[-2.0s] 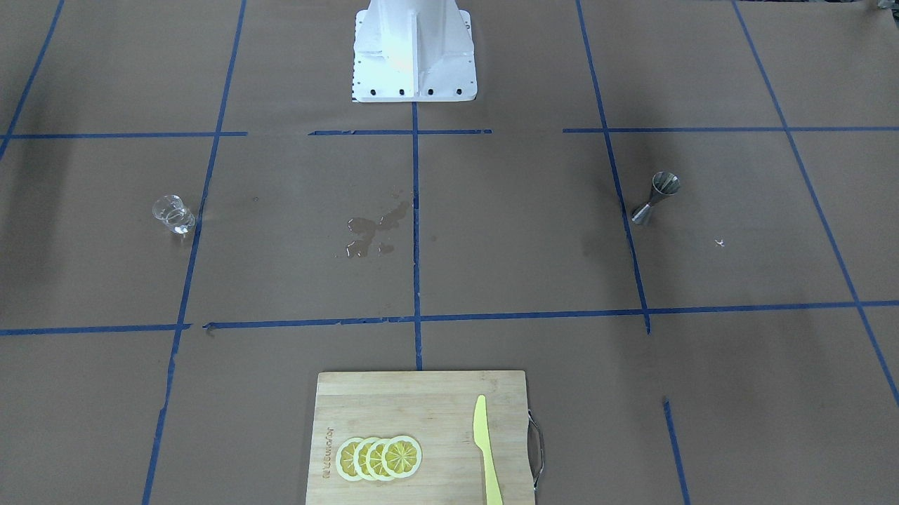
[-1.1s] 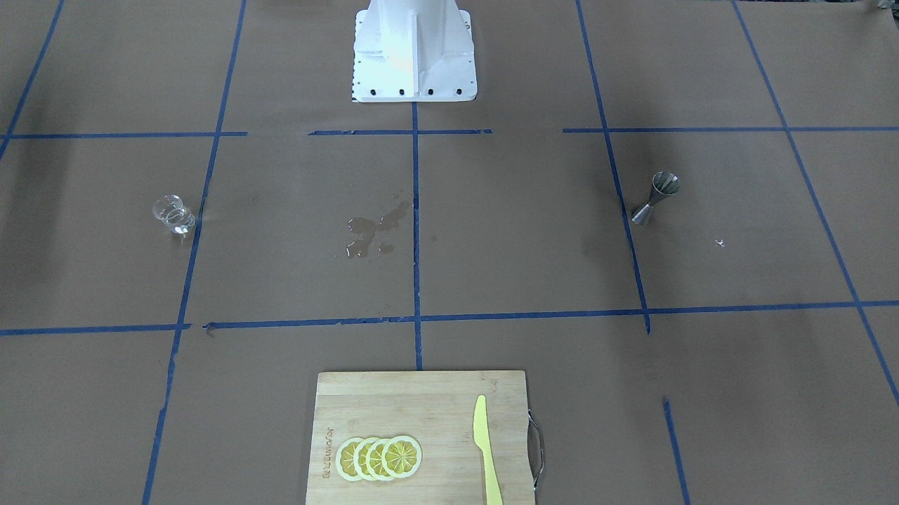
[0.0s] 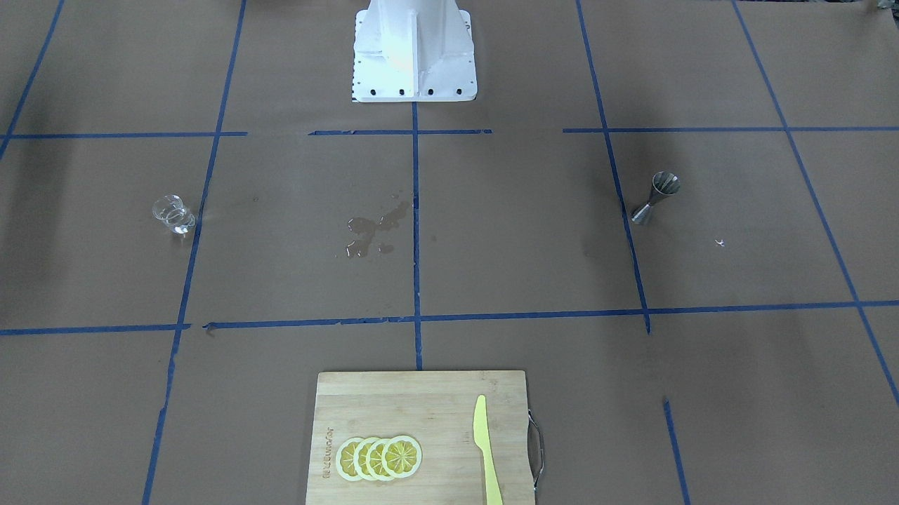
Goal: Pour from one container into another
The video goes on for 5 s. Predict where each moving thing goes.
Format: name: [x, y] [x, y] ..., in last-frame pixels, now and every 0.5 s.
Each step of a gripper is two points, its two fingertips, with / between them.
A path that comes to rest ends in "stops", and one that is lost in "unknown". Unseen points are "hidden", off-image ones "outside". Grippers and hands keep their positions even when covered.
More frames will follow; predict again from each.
robot's left gripper: outside outside outside outside outside [874, 208]/[828, 197] [766, 207]/[720, 190] [712, 171]/[666, 157] [683, 157]/[639, 149] [677, 154]/[635, 148] [681, 160]/[637, 157]

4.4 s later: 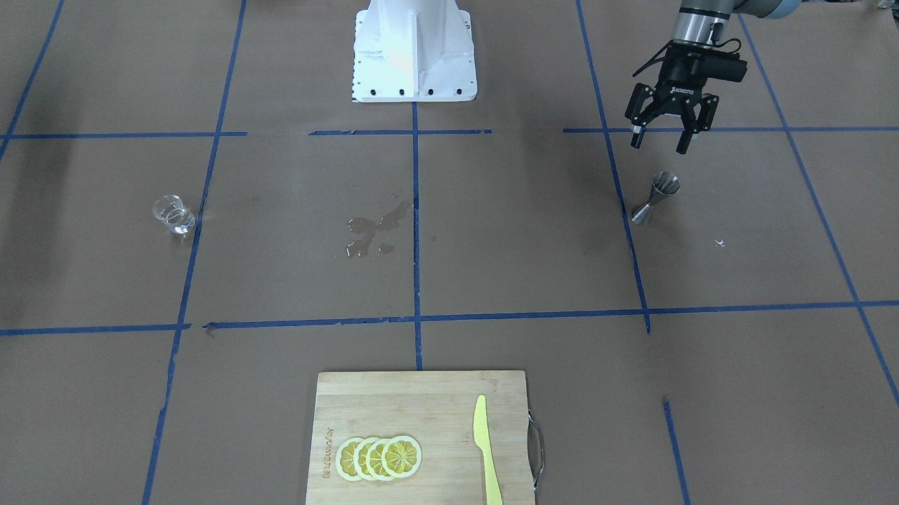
robot's left gripper: [679, 154]/[636, 148] [679, 158]/[636, 154] [688, 173]/[644, 171] [680, 182]/[636, 181] [677, 189]/[632, 189] [663, 192]/[618, 192] [669, 197]/[623, 197] [670, 207]/[624, 208] [675, 214]/[630, 215] [677, 219]/[634, 218] [673, 221]/[639, 221]

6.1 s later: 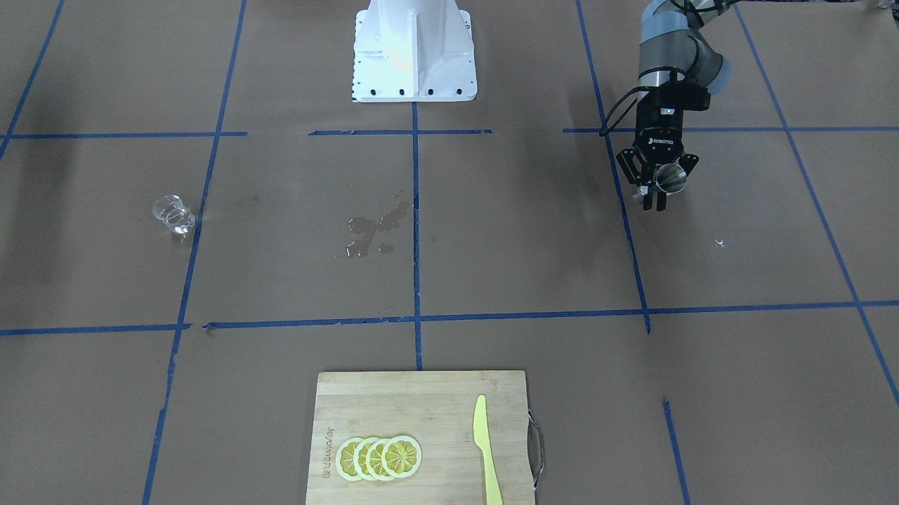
steel jigger: [659, 184] [669, 171] [642, 163] [610, 155] [586, 149] [580, 150] stops
robot's left gripper: [660, 211]/[649, 210] [667, 200]/[656, 198] [657, 188]/[646, 185] [613, 185]/[603, 181] [574, 178]/[562, 174] [564, 179]/[553, 174] [566, 183]/[555, 179] stops
robot's right gripper: outside outside outside outside [13, 228]/outside [77, 209]/[20, 237] [131, 198]/[74, 218] [180, 179]/[124, 192] [188, 173]/[135, 182] [191, 182]/[139, 189] [202, 190]/[152, 196]

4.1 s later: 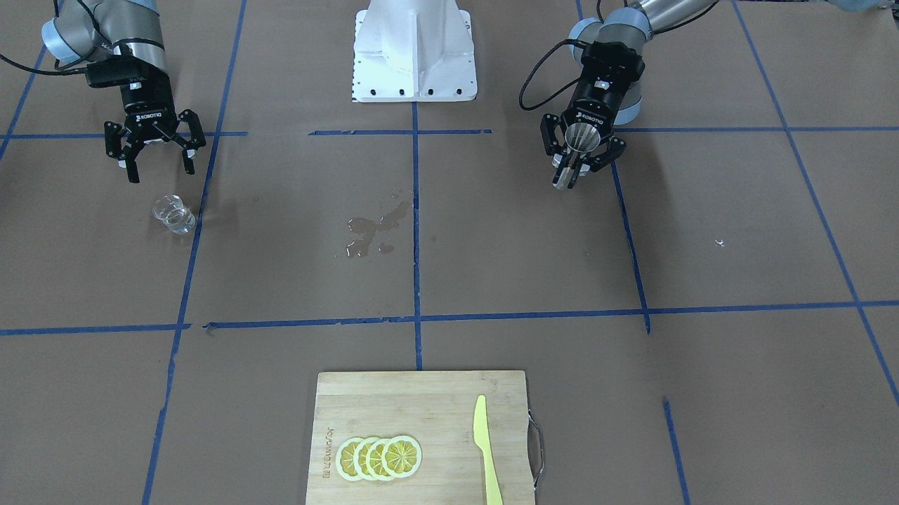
robot's right gripper: [188, 175]/[136, 184] [191, 184]/[140, 191] [206, 192]/[157, 199] [212, 199]/[162, 204] [203, 207]/[152, 211] [205, 214]/[154, 217] [203, 217]/[153, 221] [202, 220]/[152, 222] [202, 222]/[152, 225] [193, 230]/[159, 232] [184, 233]/[156, 234]

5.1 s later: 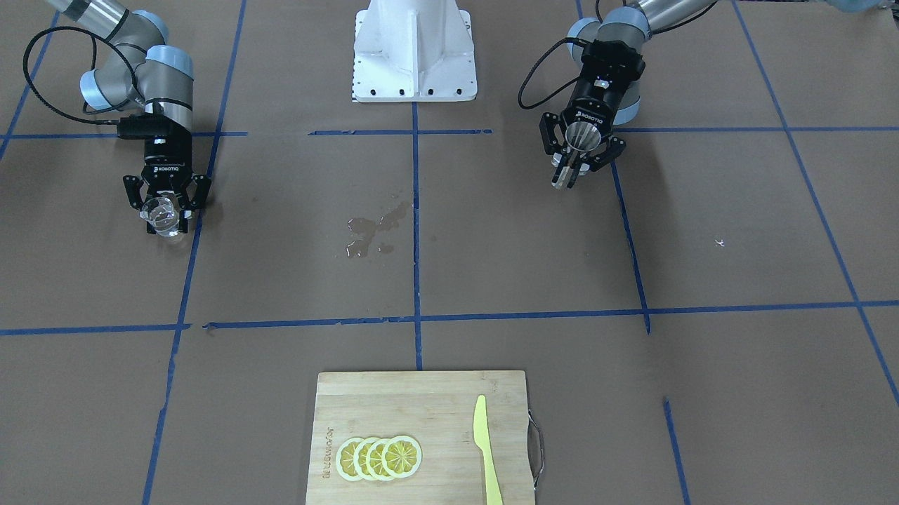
steel jigger: [575, 153] [570, 157] [561, 164] [539, 176] [518, 189] [491, 189] [458, 182] [431, 173] [417, 164] [408, 156] [400, 148]
small clear glass cup: [164, 216] [178, 208] [199, 196] [238, 174] [277, 152] [312, 127] [336, 102] [346, 94] stops
robot's left gripper: [570, 186]/[558, 182] [569, 188]/[558, 184] [559, 195]/[548, 191] [535, 205]/[524, 202] [513, 224]/[502, 219] [479, 225]/[469, 219] [445, 216]/[436, 210] [419, 205]/[411, 198] [401, 192]/[394, 184] [391, 178]/[384, 170] [387, 176]/[380, 168]
robot's right gripper: [182, 234]/[154, 235] [186, 228]/[157, 229] [220, 219]/[190, 222] [260, 212]/[230, 215] [293, 177]/[261, 181] [341, 139]/[308, 143] [361, 118]/[328, 120] [368, 112]/[335, 114] [369, 112]/[336, 115] [368, 124]/[335, 125] [368, 121]/[336, 121]

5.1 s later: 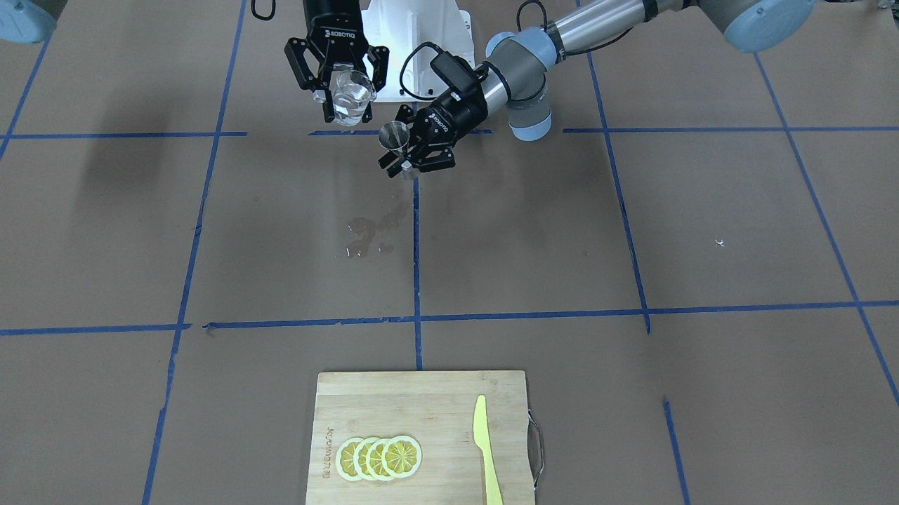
robot's right gripper: [367, 119]/[334, 119] [363, 115]/[331, 114] [366, 113]/[335, 112] [366, 113]/[336, 111] [364, 115]/[336, 111] [361, 115]/[334, 111] [354, 113]/[327, 108] stops

